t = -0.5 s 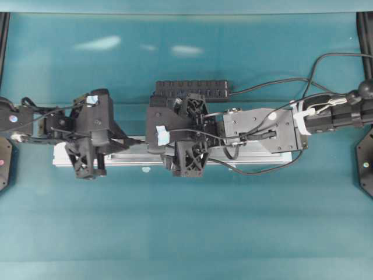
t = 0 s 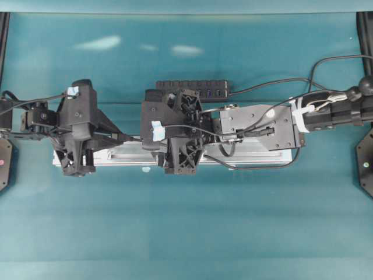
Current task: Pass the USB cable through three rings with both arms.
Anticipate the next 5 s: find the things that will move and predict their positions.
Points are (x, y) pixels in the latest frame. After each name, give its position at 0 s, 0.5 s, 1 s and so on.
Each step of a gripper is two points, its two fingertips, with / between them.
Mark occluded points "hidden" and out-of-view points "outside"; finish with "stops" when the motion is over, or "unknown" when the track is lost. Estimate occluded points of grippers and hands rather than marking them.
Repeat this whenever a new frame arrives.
black USB cable: (284, 114) (282, 114) (281, 115) (280, 115) (280, 115) (280, 115) (280, 115) (274, 105) (272, 104) (269, 104) (267, 104)
robot's left gripper: (121, 135)/(122, 143) (119, 132)/(120, 140) (114, 134)/(114, 142) (114, 134)/(114, 143) (114, 134)/(114, 143) (112, 131)/(113, 147) (75, 120)/(76, 153) (57, 122)/(57, 155) (56, 122)/(57, 155) (56, 123)/(57, 155) (64, 128)/(65, 159)
robot's right gripper: (152, 155)/(154, 119) (145, 153)/(148, 116) (135, 150)/(138, 113) (123, 153)/(124, 127) (122, 142)/(122, 140) (124, 142)/(124, 140) (126, 146)/(126, 145) (130, 153)/(130, 151) (122, 154)/(123, 153) (114, 156)/(114, 155) (107, 156)/(107, 155)

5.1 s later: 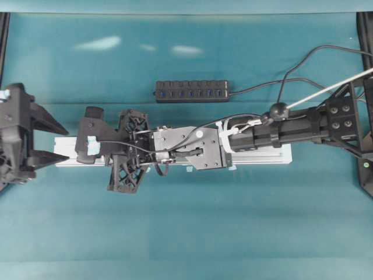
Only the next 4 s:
black USB cable: (267, 104) (266, 104) (266, 104) (266, 104) (266, 104) (265, 104) (263, 104) (260, 104) (257, 105)
robot's left gripper: (67, 129)/(68, 161) (83, 134)/(85, 164) (93, 137)/(94, 166) (96, 140)/(98, 163) (98, 149)/(99, 157) (99, 151)/(99, 158) (89, 154)/(89, 161) (79, 151)/(78, 159) (75, 148)/(75, 156)
robot's right gripper: (105, 156)/(105, 155) (102, 154)/(103, 153) (103, 155)/(103, 154) (103, 155)/(103, 154) (104, 155)/(104, 154) (106, 158)/(106, 154) (105, 175)/(112, 138) (105, 169)/(113, 132) (103, 162)/(111, 123)

